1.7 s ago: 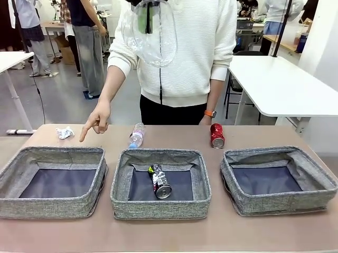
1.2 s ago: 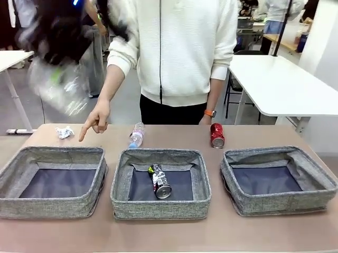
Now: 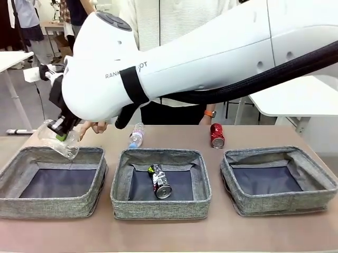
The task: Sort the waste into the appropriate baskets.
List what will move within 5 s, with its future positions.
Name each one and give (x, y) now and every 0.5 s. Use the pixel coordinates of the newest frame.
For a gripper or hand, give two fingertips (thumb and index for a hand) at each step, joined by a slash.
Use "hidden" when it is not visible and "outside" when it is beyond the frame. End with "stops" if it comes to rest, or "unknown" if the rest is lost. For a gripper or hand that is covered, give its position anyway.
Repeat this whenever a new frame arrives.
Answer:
crushed clear plastic cup: (59, 139) (63, 158) (33, 180) (24, 184) (25, 184) (27, 182) stops
hand on the left: (100, 131)/(78, 141) (100, 132)/(78, 142) (101, 131)/(79, 141) (125, 119)/(116, 123) (131, 119)/(126, 123) (130, 124)/(125, 129) (130, 129)/(125, 134) (135, 129)/(131, 135) (140, 129)/(136, 135) (142, 129)/(138, 135) (143, 129)/(139, 135)
hand on the right: (200, 128)/(203, 135) (200, 128)/(203, 135) (199, 128)/(202, 135) (192, 128)/(196, 134) (190, 128)/(194, 134) (189, 128)/(193, 134) (188, 128)/(192, 134) (192, 128)/(196, 135) (196, 128)/(200, 135) (198, 128)/(202, 135) (199, 129)/(203, 135)
robot's left gripper: outside outside outside outside outside outside outside outside outside outside/(2, 146) outside/(3, 146)
robot's right gripper: (58, 137)/(58, 137) (67, 132)/(44, 143) (60, 126)/(42, 133) (74, 132)/(45, 135) (84, 131)/(54, 123) (84, 131)/(54, 123) (87, 131)/(58, 119) (121, 122)/(103, 101) (215, 146)/(220, 118) (287, 124)/(294, 93) (304, 129)/(310, 96)

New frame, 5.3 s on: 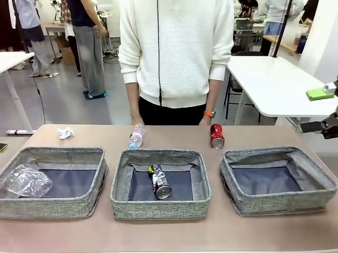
hand on the left: (143, 129)/(138, 135) (145, 126)/(140, 133) (151, 111)/(149, 119) (147, 106)/(138, 118) stops
robot's left gripper: outside/(3, 146) outside/(3, 146) outside/(3, 146) outside/(3, 146) (10, 113)/(16, 143) (125, 106)/(103, 116) (134, 116)/(112, 119) (140, 125)/(119, 128) (140, 132)/(120, 134) (144, 133)/(125, 135) (140, 139)/(135, 140)

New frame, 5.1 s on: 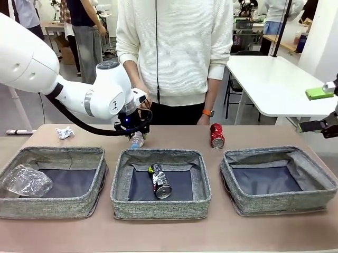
plastic bottle with blue cap: (137, 136) (147, 135) (157, 133) (153, 114) (141, 82) (147, 75) (170, 34) (176, 19) (171, 30) (165, 38) (165, 38)
hand on the left: (149, 106)/(140, 119) (142, 115)/(135, 125) (136, 124)/(130, 131) (131, 128)/(127, 134) (128, 128)/(124, 135) (129, 129)/(125, 135) (131, 129)/(127, 135) (136, 129)/(131, 135) (143, 128)/(138, 135) (148, 128)/(143, 134) (145, 129)/(140, 135)
hand on the right: (197, 128)/(201, 134) (196, 128)/(200, 134) (196, 128)/(199, 134) (193, 127)/(197, 134) (189, 127)/(193, 133) (188, 126)/(192, 133) (188, 127)/(192, 134) (191, 127)/(195, 134) (200, 128)/(203, 135) (206, 128)/(209, 136) (201, 129)/(205, 136)
robot's left gripper: (144, 139)/(132, 140) (141, 138)/(136, 139) (147, 139)/(142, 140) (181, 111)/(176, 113) (150, 86)/(143, 89) (150, 92)/(143, 95) (177, 36)/(168, 41) (186, 18)/(176, 23) (160, 55)/(150, 56) (172, 41)/(162, 43) (173, 41)/(162, 43)

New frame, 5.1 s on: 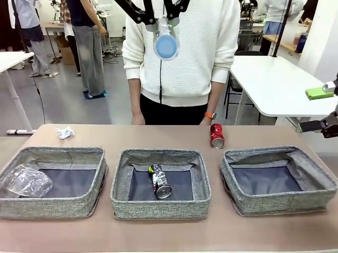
plastic bottle with blue cap: (165, 38) (166, 38) (166, 38) (166, 38) (135, 54) (17, 142) (27, 143) (36, 143) (51, 162) (62, 177) (61, 177)
hand on the left: (145, 129)/(140, 135) (128, 122)/(116, 130) (107, 114)/(87, 125) (101, 119)/(80, 131) (104, 119)/(82, 131) (104, 120)/(82, 132) (103, 121)/(82, 133) (102, 122)/(81, 134) (111, 117)/(98, 128) (123, 115)/(119, 123) (130, 124)/(127, 130)
hand on the right: (200, 129)/(204, 135) (197, 128)/(201, 135) (195, 127)/(199, 134) (193, 127)/(198, 134) (194, 127)/(198, 134) (194, 127)/(198, 134) (194, 128)/(198, 134) (194, 128)/(198, 135) (192, 128)/(196, 135) (190, 127)/(194, 134) (186, 127)/(190, 134)
robot's left gripper: (173, 41)/(162, 43) (173, 41)/(162, 43) (173, 41)/(162, 43) (173, 41)/(162, 43) (142, 59)/(133, 59) (18, 144)/(9, 144) (26, 143)/(19, 145) (48, 137)/(15, 146) (50, 137)/(20, 146) (60, 126)/(30, 140) (62, 27)/(55, 72)

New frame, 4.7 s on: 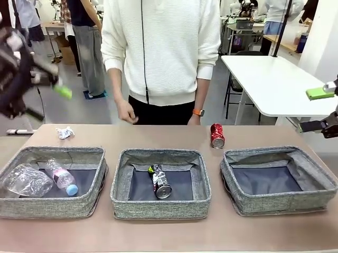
hand on the left: (134, 118)/(133, 123) (127, 128)/(123, 134) (128, 128)/(124, 134) (131, 123)/(128, 129) (133, 118)/(131, 123) (122, 112)/(114, 118) (97, 108)/(78, 116) stops
hand on the right: (187, 127)/(192, 134) (184, 126)/(189, 133) (184, 126)/(189, 133) (188, 127)/(192, 134) (191, 127)/(195, 134) (194, 127)/(198, 134) stops
robot's left gripper: (69, 90)/(45, 114) (45, 48)/(43, 89) (38, 66)/(36, 104) (40, 61)/(38, 100) (40, 61)/(37, 100) (39, 61)/(37, 100) (39, 61)/(37, 100) (43, 71)/(36, 105) (32, 117)/(2, 124) (36, 118)/(7, 125) (54, 112)/(31, 116)

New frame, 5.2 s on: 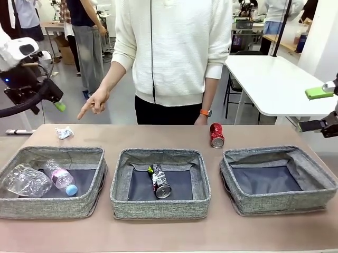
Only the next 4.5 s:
robot's left gripper: (62, 111)/(39, 113) (65, 118)/(43, 117) (68, 126)/(47, 125) (70, 128)/(48, 127) (71, 127)/(51, 126) (71, 130)/(50, 130) (71, 134)/(51, 134) (68, 136)/(54, 135) (64, 135)/(59, 135) (63, 135)/(60, 135)

